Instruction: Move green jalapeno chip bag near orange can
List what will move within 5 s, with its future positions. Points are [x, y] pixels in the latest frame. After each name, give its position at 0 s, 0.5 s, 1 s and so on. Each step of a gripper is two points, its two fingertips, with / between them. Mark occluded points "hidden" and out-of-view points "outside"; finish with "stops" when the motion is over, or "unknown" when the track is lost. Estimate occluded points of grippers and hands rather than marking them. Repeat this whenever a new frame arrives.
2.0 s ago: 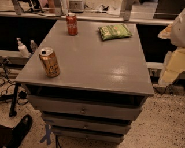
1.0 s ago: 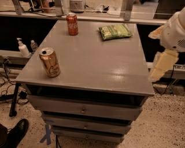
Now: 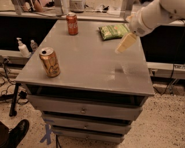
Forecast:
green jalapeno chip bag: [115, 32] [115, 32] [115, 32] [115, 32] [115, 32] [115, 32] [116, 31] [116, 30] [116, 28] [112, 29] [108, 31]
robot gripper with yellow fingers: [116, 52]/[126, 19] [113, 47]/[126, 20] [111, 45]/[125, 21] [109, 42]/[124, 22] [106, 40]/[122, 23] [104, 38]/[120, 24] [106, 34]/[117, 26] [108, 32]/[115, 27] [110, 32]/[113, 28] [109, 29]/[110, 26] [106, 30]/[107, 27]

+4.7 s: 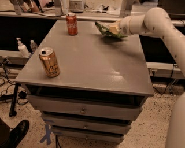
green jalapeno chip bag: [111, 30] [107, 32] [103, 35] [98, 39] [94, 47] [90, 55] [86, 61] [81, 65] [76, 68] [75, 69] [74, 69]
robot gripper with yellow fingers: [108, 29]/[109, 26] [104, 31]/[105, 27] [101, 33]/[102, 29] [97, 37]/[98, 33] [95, 45]/[96, 42] [92, 54]/[93, 50] [88, 61]/[89, 58] [84, 65]/[85, 62] [79, 68]/[81, 65] [77, 72]/[78, 68] [75, 73]/[76, 69]

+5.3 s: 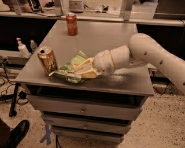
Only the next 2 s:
robot gripper with yellow fingers: [74, 73]/[75, 70] [73, 79]/[74, 68] [77, 84]/[76, 59] [85, 82]/[82, 43] [94, 66]/[93, 22]

